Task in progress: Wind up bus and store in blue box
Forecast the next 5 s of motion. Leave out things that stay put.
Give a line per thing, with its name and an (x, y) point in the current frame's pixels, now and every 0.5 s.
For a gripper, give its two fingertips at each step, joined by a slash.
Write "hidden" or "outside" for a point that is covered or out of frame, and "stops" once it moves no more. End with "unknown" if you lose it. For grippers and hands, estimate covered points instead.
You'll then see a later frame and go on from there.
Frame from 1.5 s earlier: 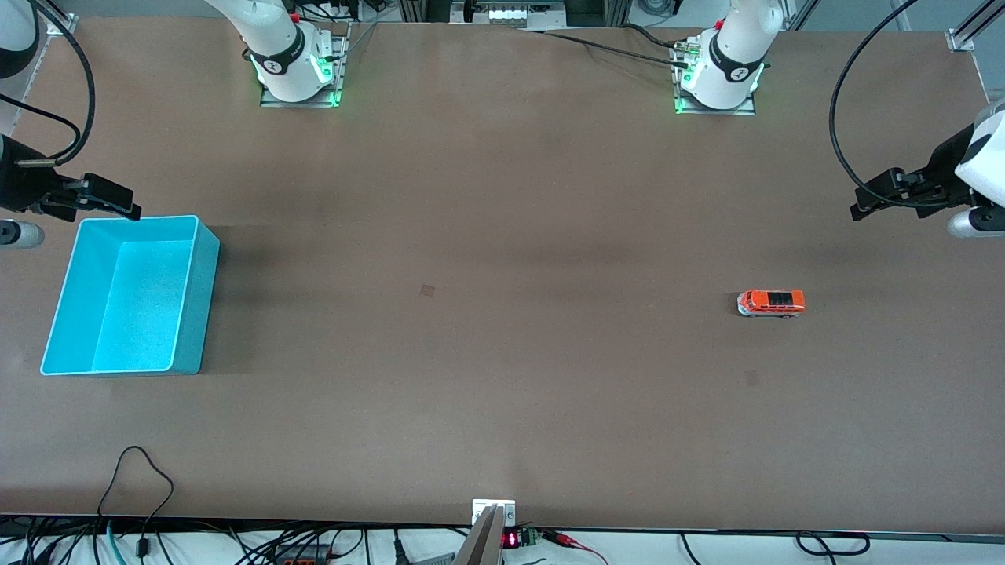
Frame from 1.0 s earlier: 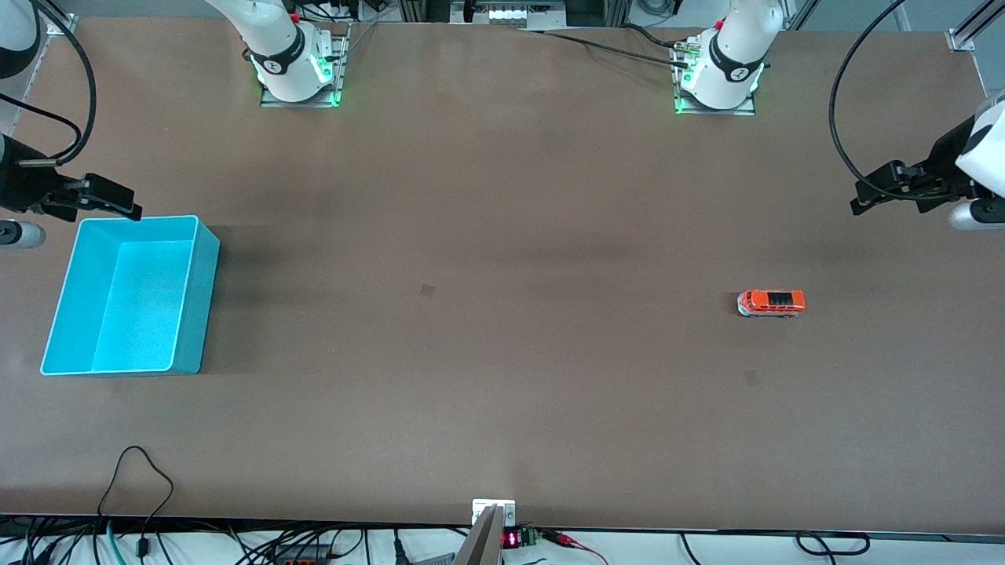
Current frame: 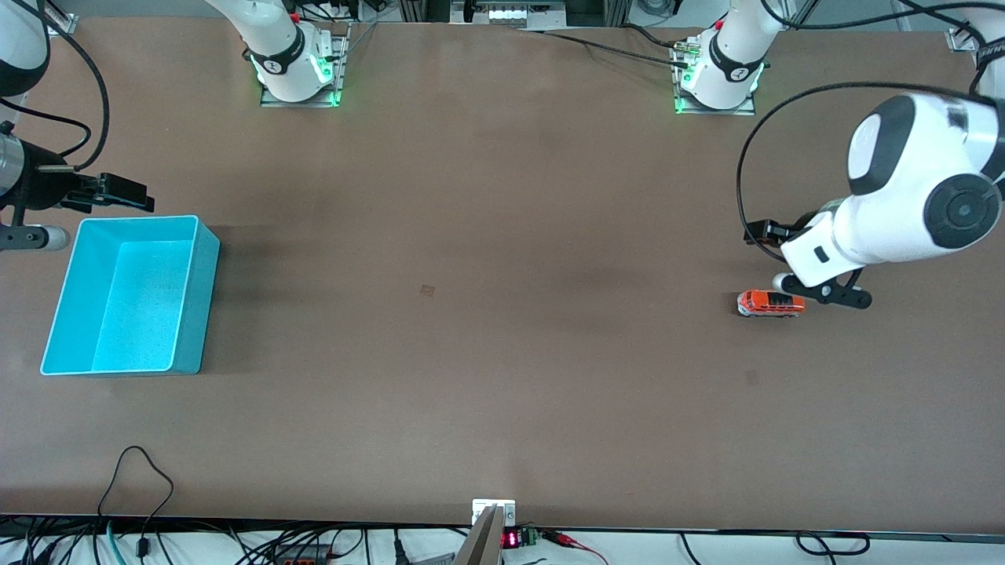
orange toy bus: (771, 303) (771, 303) (771, 303) (771, 303) (771, 303) (775, 303) (780, 304) (785, 304) (818, 303) (835, 298) (820, 292)
robot's left gripper: (752, 238)/(801, 249) (772, 262)/(806, 296) (779, 284)/(785, 327) (778, 279)/(782, 320) (773, 280)/(777, 320) (770, 287)/(775, 321) (770, 295)/(773, 317) (778, 295)/(781, 316) (817, 293)/(820, 314) (852, 290)/(856, 313) (848, 278)/(847, 318)
robot's right gripper: (91, 204)/(147, 203) (98, 203)/(154, 203) (100, 203)/(156, 202) (106, 202)/(161, 200) stops

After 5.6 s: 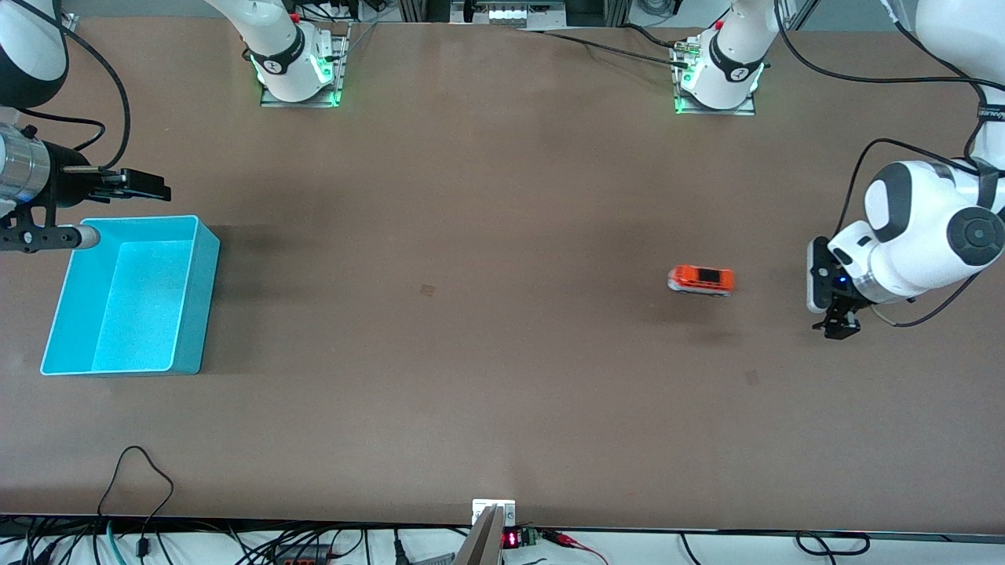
orange toy bus: (702, 279) (538, 262) (432, 250) (325, 239) (236, 229) stops
robot's left gripper: (814, 283)/(815, 326) (782, 303)/(797, 349) (763, 315)/(790, 358) (781, 328)/(820, 368) (815, 321)/(868, 349) (855, 308)/(916, 313) (885, 253)/(946, 249) (878, 241)/(939, 237) (869, 238)/(930, 234) stops
robot's right gripper: (108, 194)/(164, 192) (107, 193)/(162, 192) (107, 193)/(162, 192) (107, 192)/(162, 191) (108, 192)/(163, 190) (117, 190)/(172, 185) (139, 193)/(190, 183) (181, 197)/(222, 172) (192, 220)/(220, 185) (210, 232)/(231, 198) (214, 239)/(234, 205)

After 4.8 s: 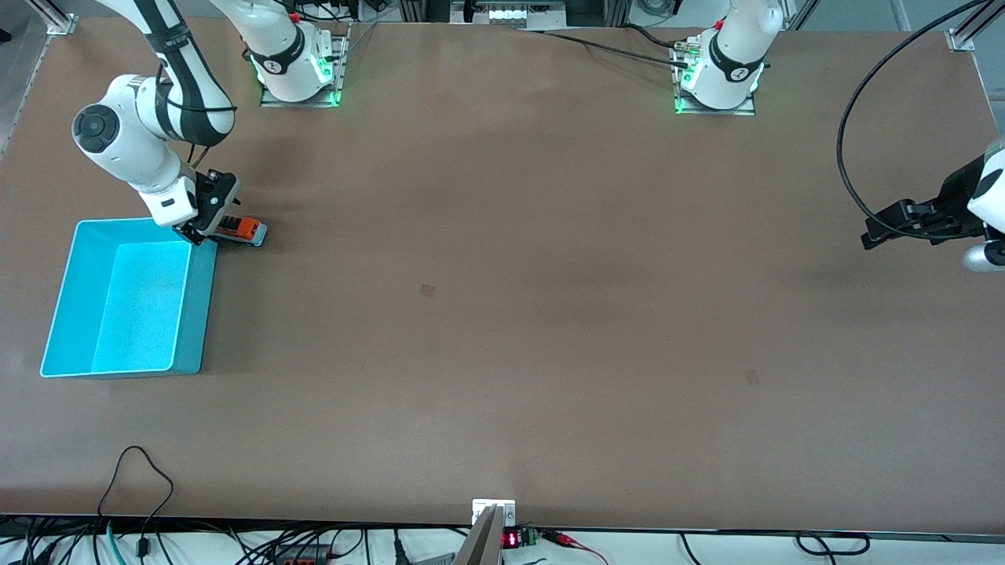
orange toy bus: (236, 229) (236, 229) (250, 235) (271, 244) (231, 262) (150, 272) (142, 278) stops
robot's right gripper: (211, 237)/(232, 203) (219, 240)/(239, 207) (234, 237)/(245, 218) (262, 251)/(276, 233) (211, 269)/(233, 251) (126, 273)/(154, 263) (111, 287)/(138, 282) (119, 278)/(143, 277) (115, 277)/(148, 276) (77, 276)/(124, 274) (49, 230)/(104, 228)

